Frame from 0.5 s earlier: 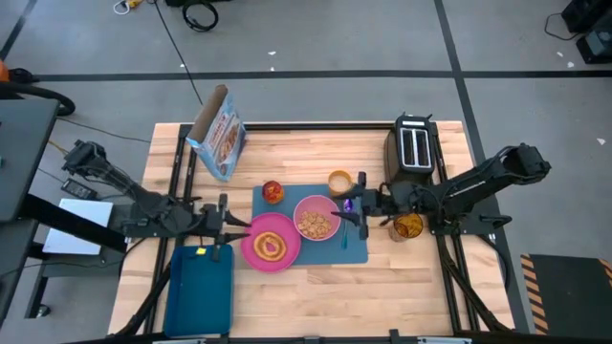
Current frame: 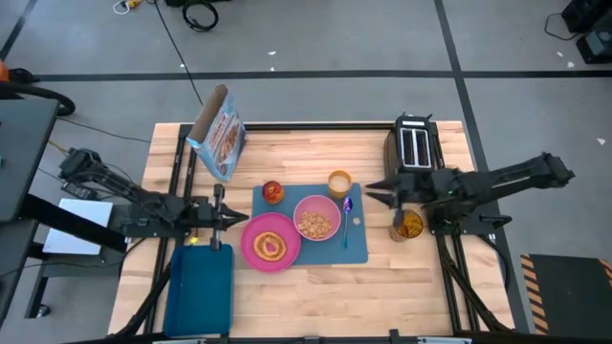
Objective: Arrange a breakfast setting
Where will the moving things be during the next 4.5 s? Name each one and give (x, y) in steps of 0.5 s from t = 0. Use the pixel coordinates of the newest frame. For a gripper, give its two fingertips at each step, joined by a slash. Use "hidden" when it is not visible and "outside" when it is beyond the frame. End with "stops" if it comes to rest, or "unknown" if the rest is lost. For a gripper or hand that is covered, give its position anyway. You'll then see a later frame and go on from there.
robot's left gripper: (249, 217)/(249, 218) (242, 208)/(242, 209) (236, 204)/(236, 204) (237, 206)/(237, 206) (237, 211)/(237, 211) (233, 225)/(233, 225) (237, 213)/(236, 216) stops
robot's right gripper: (363, 193)/(363, 187) (380, 189)/(380, 189) (388, 185)/(388, 185) (380, 192)/(380, 192) stops

